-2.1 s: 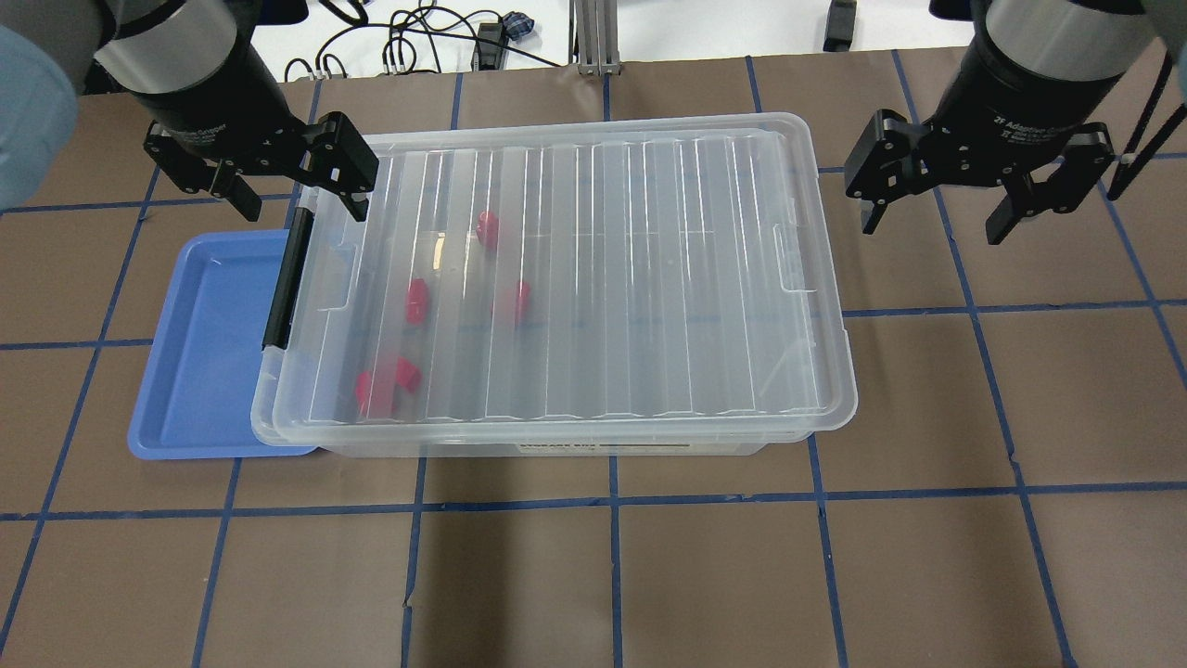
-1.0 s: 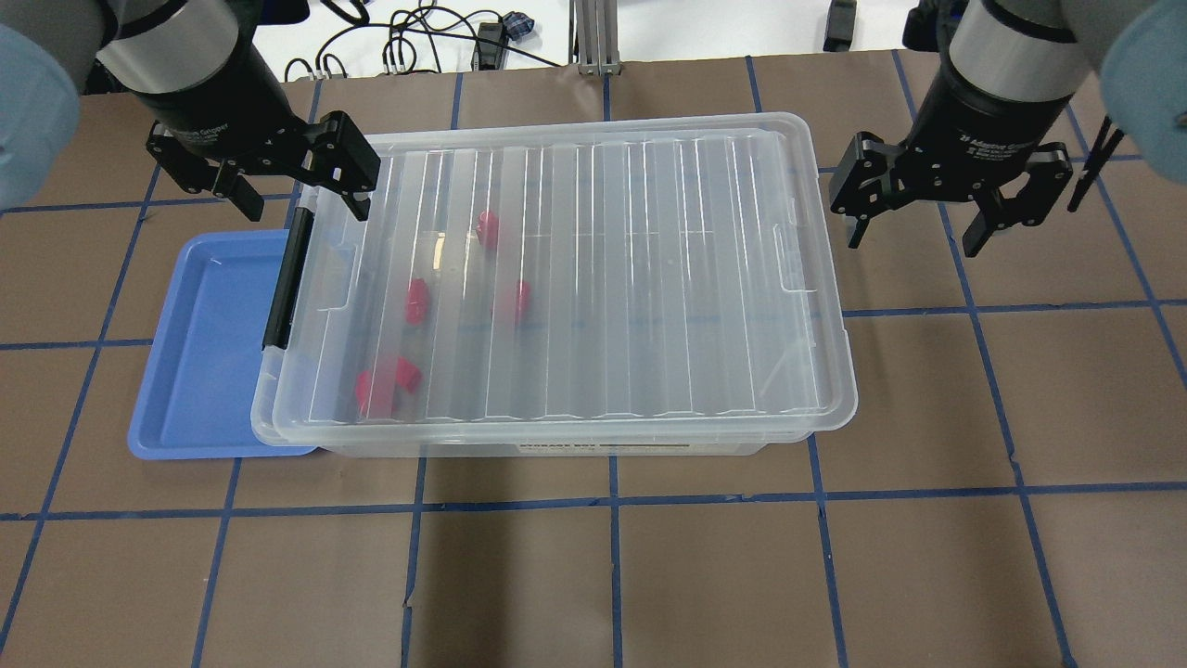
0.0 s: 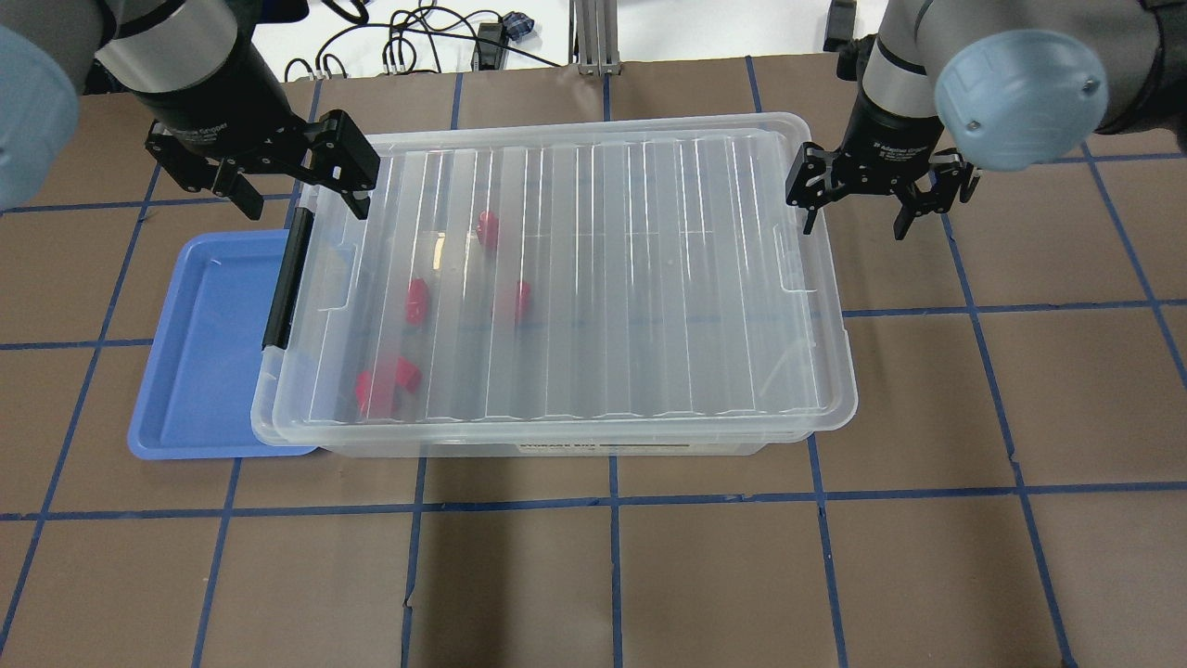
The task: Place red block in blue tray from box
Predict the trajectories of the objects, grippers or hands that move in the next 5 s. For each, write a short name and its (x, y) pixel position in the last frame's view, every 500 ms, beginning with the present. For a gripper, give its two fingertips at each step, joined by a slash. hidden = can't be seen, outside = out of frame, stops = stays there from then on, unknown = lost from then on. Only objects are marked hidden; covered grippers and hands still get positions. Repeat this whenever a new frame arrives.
clear plastic box lid: (564, 278) (564, 278) (594, 276) (627, 273) (661, 270) (687, 270) (710, 271) (735, 271) (751, 271) stops
robot's left gripper: (264, 211)/(362, 210) (264, 210)/(362, 209) (264, 210)/(361, 209) (264, 211)/(361, 210) (265, 213)/(362, 212) (278, 223)/(371, 222) (312, 239)/(397, 239) (331, 241)/(410, 241) (343, 250)/(419, 250) (358, 278)/(430, 278) (375, 288)/(442, 287)
robot's right gripper: (811, 227)/(895, 233) (804, 234)/(884, 240) (818, 231)/(898, 230) (851, 223)/(932, 220) (896, 214)/(978, 207) (935, 214)/(1018, 202) (965, 216)/(1048, 199) (987, 220)/(1070, 201) (998, 221)/(1081, 202) (1004, 219)/(1087, 199) (1020, 191)/(1110, 171)

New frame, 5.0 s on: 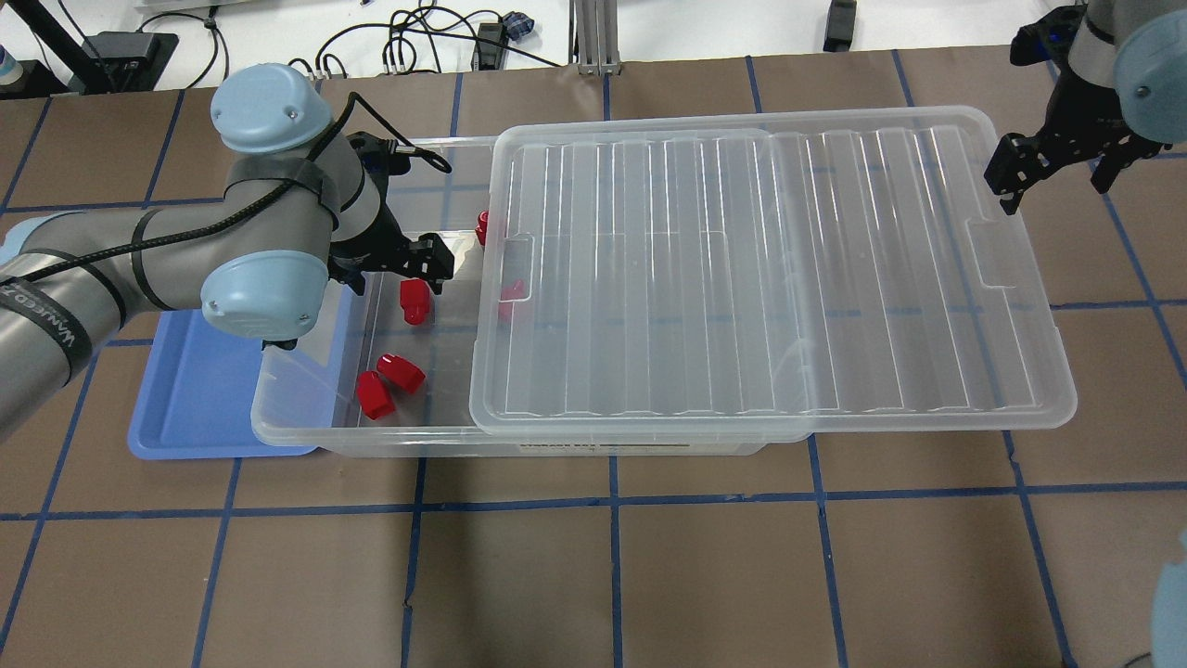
red block: (415, 301) (415, 301) (416, 301) (423, 304) (410, 295) (370, 257) (283, 230) (214, 237) (198, 249) (201, 268) (214, 285)
robot's left gripper: (374, 289)/(442, 287) (387, 275)/(451, 274) (396, 288)/(456, 287) (415, 301)/(441, 300) (407, 297)/(431, 296) (367, 261)/(396, 259) (283, 233)/(315, 233) (213, 239)/(241, 241) (194, 249)/(219, 254) (208, 264)/(232, 268) (223, 300)/(246, 303)
robot's right gripper: (1019, 193)/(1108, 173) (1041, 175)/(1140, 152) (1038, 171)/(1137, 148) (1039, 166)/(1138, 144) (1040, 168)/(1140, 146) (1041, 170)/(1141, 147) (1042, 163)/(1145, 143) (1049, 167)/(1152, 149) stops

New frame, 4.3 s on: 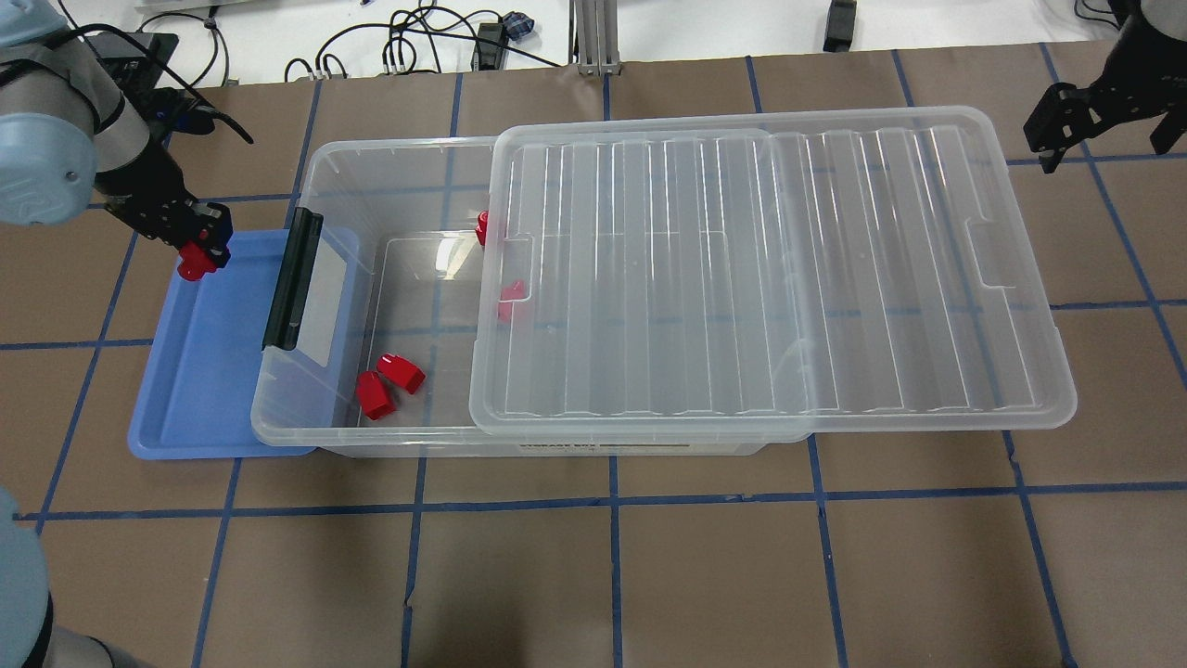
clear plastic box lid: (759, 271) (759, 271) (759, 271) (759, 271) (759, 271) (759, 271) (759, 271) (729, 272) (676, 274) (617, 276) (589, 276)
red block: (195, 260) (208, 277) (222, 295) (235, 313) stops
robot's left gripper: (199, 256)/(224, 260) (217, 286)/(240, 289) (224, 305)/(247, 308) (187, 276)/(249, 284) (182, 238)/(253, 245) (242, 219)/(325, 222) (282, 220)/(373, 219) stops
robot's right gripper: (1050, 163)/(1153, 147) (1048, 164)/(1152, 151) (1046, 163)/(1150, 151) (1039, 172)/(1141, 161) (1042, 188)/(1140, 179) (1070, 223)/(1165, 220) (1046, 244)/(1137, 243) (999, 238)/(1085, 239) (929, 235)/(1013, 235) (873, 236)/(956, 236) (851, 232)/(933, 234)

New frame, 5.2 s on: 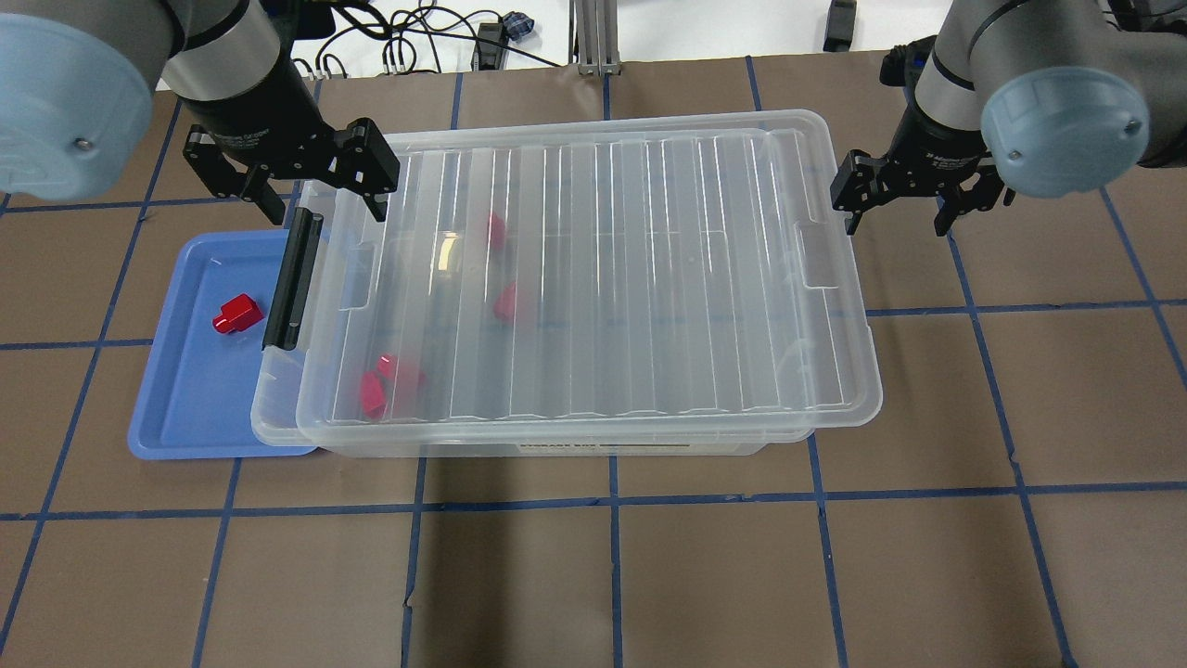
robot's right gripper: (852, 228)/(934, 230) (867, 189)/(955, 193) (866, 214)/(965, 220) (860, 219)/(964, 227) (864, 220)/(970, 228) (864, 219)/(969, 226) (861, 222)/(965, 229) (858, 228)/(960, 235) stops

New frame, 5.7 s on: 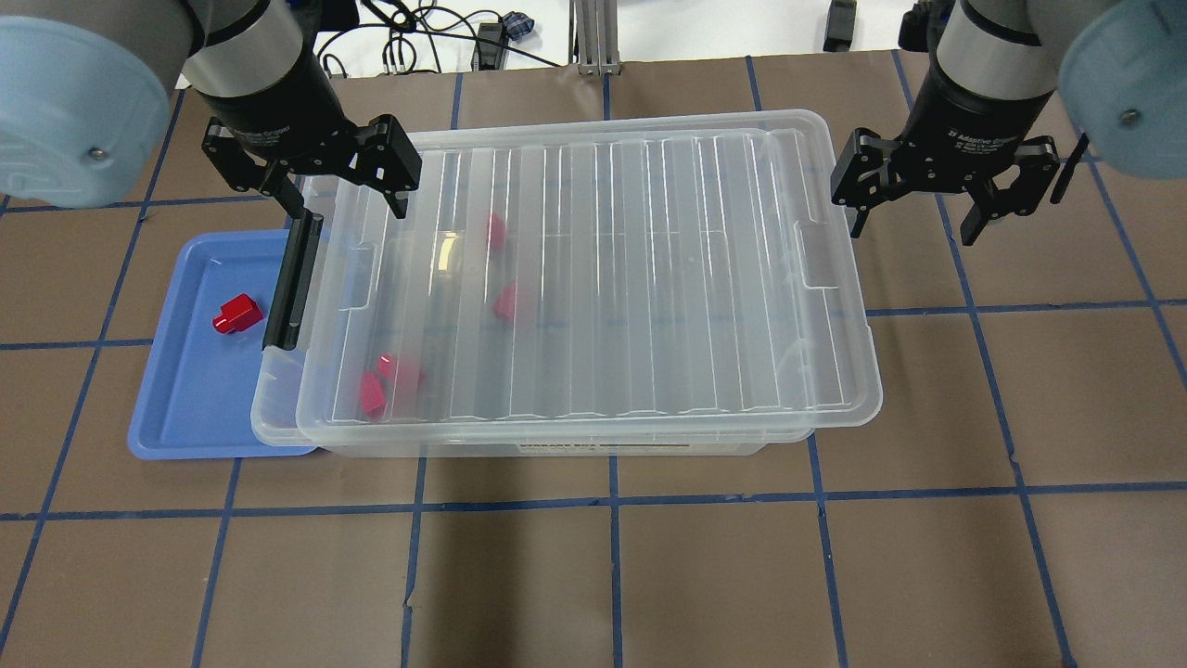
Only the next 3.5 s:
robot's left gripper: (305, 210)/(399, 210) (306, 211)/(400, 210) (303, 209)/(399, 209) (295, 205)/(392, 205) (299, 207)/(395, 207) (291, 210)/(390, 211) (286, 219)/(386, 220) (277, 216)/(379, 217)
robot's right gripper: (858, 230)/(959, 237) (858, 231)/(960, 239) (859, 229)/(962, 236) (862, 217)/(967, 225) (852, 198)/(956, 209) (858, 202)/(962, 212) stops

